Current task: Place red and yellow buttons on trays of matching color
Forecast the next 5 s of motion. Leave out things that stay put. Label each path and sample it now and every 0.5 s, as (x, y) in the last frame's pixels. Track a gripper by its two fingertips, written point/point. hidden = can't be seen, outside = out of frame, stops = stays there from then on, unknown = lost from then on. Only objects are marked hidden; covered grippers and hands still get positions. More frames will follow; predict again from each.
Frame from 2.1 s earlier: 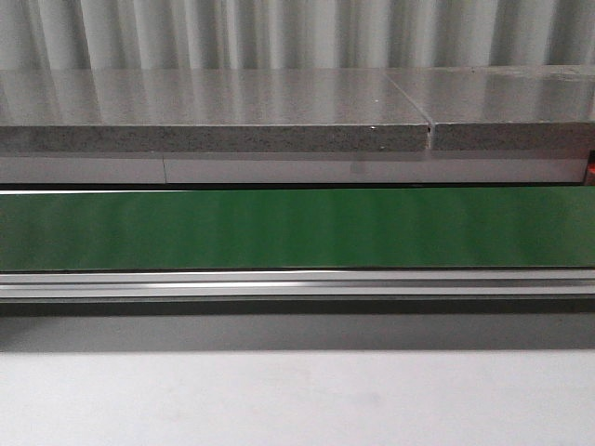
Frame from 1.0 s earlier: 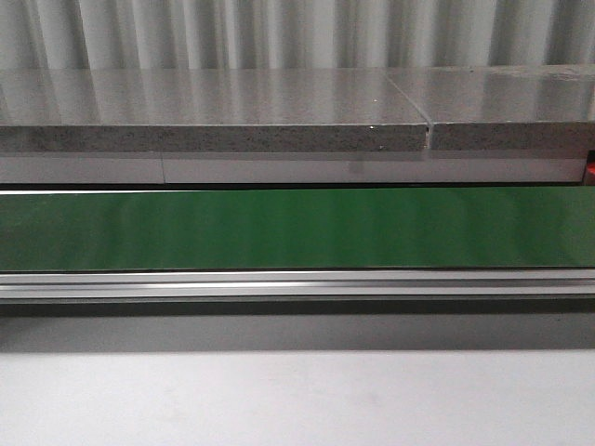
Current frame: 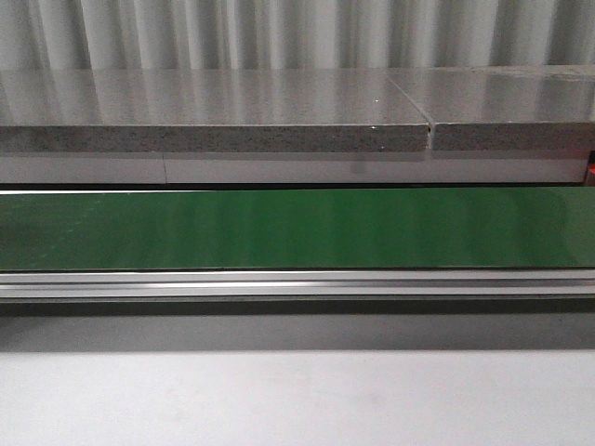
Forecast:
yellow push button: hidden hidden (4, 208) (16, 193) (41, 190) (72, 190) (103, 190) (134, 190) (165, 190) (200, 189) (230, 189)

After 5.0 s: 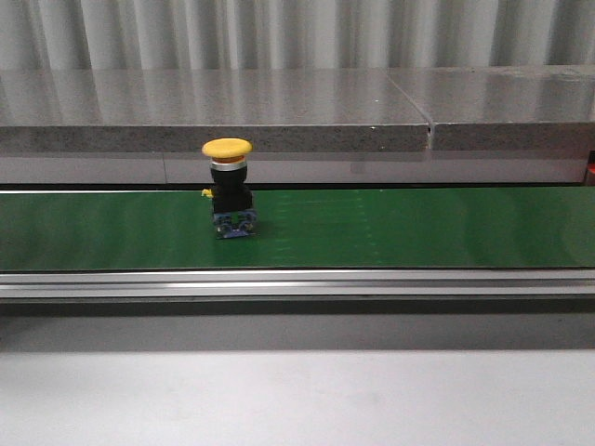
yellow push button: (230, 189) (261, 188) (291, 188) (321, 188) (352, 187) (383, 187) (413, 187) (437, 186) (506, 149) (571, 110) hidden
red push button: hidden hidden (6, 203) (16, 195) (39, 193) (70, 192) (101, 191) (130, 191) (161, 190) (192, 190) (224, 190)
robot's right gripper: outside outside outside outside outside (503, 59)/(571, 66) (405, 111)/(466, 113) (418, 154)/(454, 151) (444, 123)/(481, 121) outside outside

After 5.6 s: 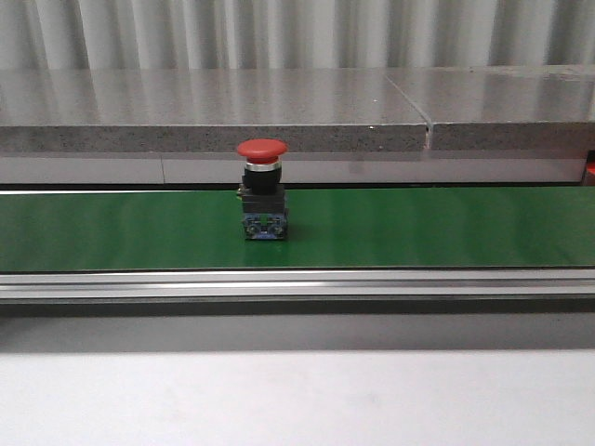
red push button: (263, 190) (296, 190) (326, 189) (357, 188) (388, 188) (421, 188) (455, 187) (488, 185) (497, 179) hidden hidden
robot's right gripper: outside outside outside outside outside (526, 34)/outside (466, 110)/(535, 118) (462, 158)/(519, 159) (486, 135)/(521, 135) outside outside

